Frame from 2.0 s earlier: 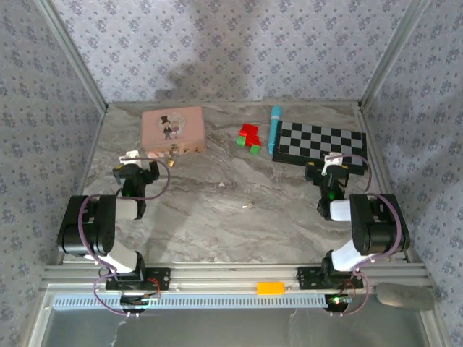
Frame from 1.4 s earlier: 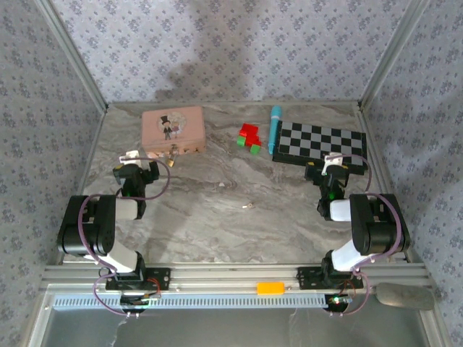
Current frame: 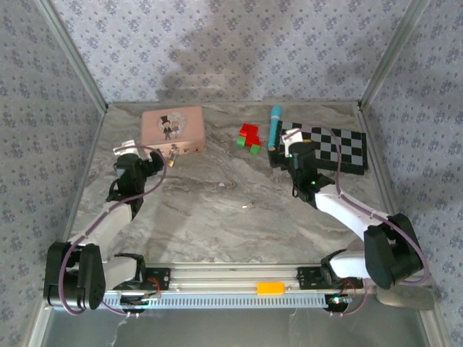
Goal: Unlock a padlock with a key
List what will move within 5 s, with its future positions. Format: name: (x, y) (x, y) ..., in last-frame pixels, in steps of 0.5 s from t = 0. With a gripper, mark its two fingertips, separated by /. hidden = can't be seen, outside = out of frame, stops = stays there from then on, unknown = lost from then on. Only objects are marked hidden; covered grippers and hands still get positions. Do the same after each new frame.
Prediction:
small silver key: (248, 206) (248, 206) (248, 206) hidden hidden (250, 201) (251, 183) (243, 175) (235, 173) stops
robot's left gripper: (126, 156)/(151, 148) (141, 173)/(161, 160) (138, 174)/(157, 160) (136, 176)/(154, 161) (133, 177)/(152, 161) (136, 177)/(154, 161) (156, 169)/(174, 156) (206, 175)/(217, 159) (230, 172)/(229, 152) (236, 168)/(232, 149) (234, 164)/(232, 154)
robot's right gripper: (275, 147)/(302, 142) (251, 193)/(262, 187) (249, 205)/(258, 200) (251, 204)/(259, 201) (253, 202)/(256, 201) (254, 200)/(254, 200) (252, 180)/(252, 180) (244, 170)/(244, 171) (237, 171)/(237, 171) (231, 169)/(231, 169) (232, 169)/(232, 169)

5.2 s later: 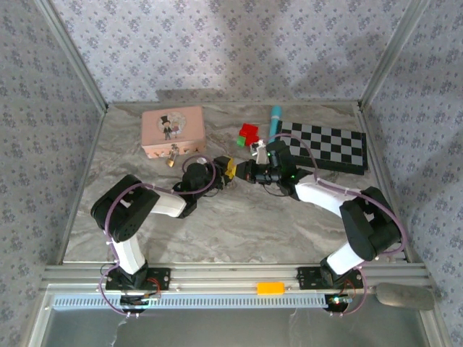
small silver key: (234, 172) (232, 168) (234, 159) (236, 152) (237, 151) (229, 145) (225, 146) hidden hidden (229, 158) (231, 153)
robot's left gripper: (234, 162)/(232, 156) (232, 160)/(232, 160) (232, 146)/(232, 146) (234, 143)/(235, 143) (236, 142)/(236, 141) (224, 143)/(229, 134) (213, 146)/(220, 137) (221, 154)/(226, 147) (228, 154)/(230, 149) (229, 153)/(229, 153) (225, 140)/(225, 140)
robot's right gripper: (233, 170)/(233, 170) (235, 171)/(236, 171) (239, 159)/(244, 161) (234, 158)/(236, 159) (232, 158)/(234, 159) (236, 163)/(236, 163) (235, 170)/(236, 169) (234, 167)/(234, 167) (232, 163)/(232, 163) (233, 163)/(233, 163) (251, 145)/(259, 140)

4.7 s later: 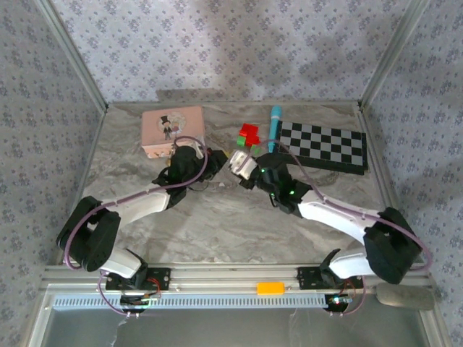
small silver key: (229, 158) (232, 150) (234, 149) (233, 148) (233, 147) (236, 149) (236, 157) (234, 165) stops
robot's left gripper: (227, 151)/(227, 151) (229, 137)/(229, 137) (234, 137)/(234, 137) (232, 135)/(232, 135) (231, 135)/(231, 135) (213, 131)/(221, 129) (157, 156)/(170, 147) (160, 160)/(172, 157) (168, 157)/(179, 154) (177, 164)/(188, 161) (176, 157)/(187, 154)
robot's right gripper: (234, 163)/(238, 157) (248, 146)/(255, 143) (240, 142)/(242, 141) (235, 144)/(236, 143) (234, 144)/(234, 144) (237, 144)/(237, 144) (239, 156)/(239, 156) (239, 164)/(239, 164) (235, 166)/(235, 166) stops

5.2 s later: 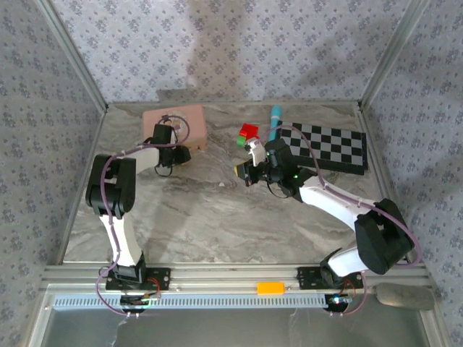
small silver key: (234, 168) (235, 168) (229, 174) (221, 173) (216, 166) (214, 163) (213, 163) (216, 166) (213, 163) (212, 162) (210, 160)
pink tin box: (175, 130) (175, 132) (180, 134) (189, 134) (191, 134) (192, 134) (192, 134) (191, 134) (191, 134) (190, 135) (186, 135)
robot's left gripper: (178, 156)/(187, 153) (186, 154)/(189, 153) (197, 153)/(198, 152) (205, 151)/(206, 149) (207, 151)/(208, 150) (208, 150)/(209, 149) (208, 150)/(209, 149) (207, 149)/(208, 148) (207, 149)/(208, 148) (207, 149)/(207, 148) (202, 148)/(203, 147)
robot's right gripper: (235, 167)/(236, 167) (236, 167)/(237, 167) (230, 174)/(230, 174) (221, 171)/(221, 171) (218, 164)/(218, 164) (217, 162)/(217, 162) (216, 161)/(217, 161) (220, 165)/(220, 166) (217, 162)/(217, 162) (216, 161)/(216, 161) (212, 159)/(213, 159)

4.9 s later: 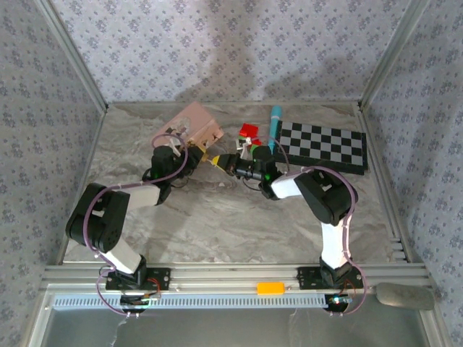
small silver key: (211, 161) (208, 157) (206, 155) (207, 156) (210, 159) (212, 160) (210, 160) (209, 160) (206, 158) (202, 148) (203, 152)
small brass padlock: (203, 157) (201, 153) (203, 152) (203, 153) (205, 155) (205, 155) (205, 156) (205, 156) (203, 154) (198, 144) (199, 149)
pink tin box: (187, 135) (183, 134) (184, 135) (184, 135) (185, 137) (185, 137) (185, 137) (184, 137) (184, 138) (179, 126) (179, 133)
robot's left gripper: (203, 148)/(204, 146) (200, 144)/(201, 143) (202, 143)/(202, 142) (202, 143)/(203, 142) (204, 146)/(205, 145) (204, 146)/(204, 145) (204, 146)/(204, 144) (203, 147)/(204, 146) (201, 146)/(201, 145) (195, 136)/(195, 135) (192, 137)/(193, 136)
robot's right gripper: (213, 159)/(213, 159) (210, 154)/(210, 154) (208, 153)/(208, 153) (209, 152)/(209, 152) (215, 156)/(216, 158) (217, 158)/(218, 161) (209, 158)/(210, 160) (210, 159)/(210, 159) (208, 156)/(208, 156) (204, 144)/(204, 144) (202, 145)/(202, 146)

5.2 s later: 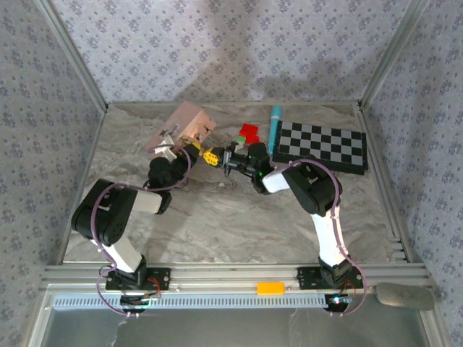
small silver key: (203, 154) (210, 165) (205, 186) (205, 193) (206, 195) (206, 195) hidden hidden hidden hidden hidden
small brass padlock: (200, 150) (205, 161) (201, 180) (201, 185) (201, 187) (201, 187) hidden hidden (193, 185) (194, 183) (197, 180)
pink tin box: (179, 135) (187, 143) (186, 149) (190, 152) (193, 154) (193, 154) (192, 154) (190, 153) (190, 153) (191, 153) (192, 150)
robot's left gripper: (196, 142)/(196, 141) (200, 151)/(201, 150) (198, 170)/(199, 169) (195, 182)/(204, 177) (176, 175)/(189, 165) (145, 174)/(156, 160) (147, 182)/(156, 169) (151, 183)/(159, 169) (168, 185)/(175, 176) (185, 177)/(190, 171) (193, 168)/(195, 166)
robot's right gripper: (205, 151)/(205, 151) (211, 156)/(211, 161) (227, 166)/(228, 172) (227, 173)/(231, 179) (218, 176)/(225, 177) (184, 191)/(197, 181) (195, 198)/(205, 186) (197, 190)/(202, 185) (201, 189)/(203, 188) (198, 193)/(199, 192) (199, 188)/(201, 187)

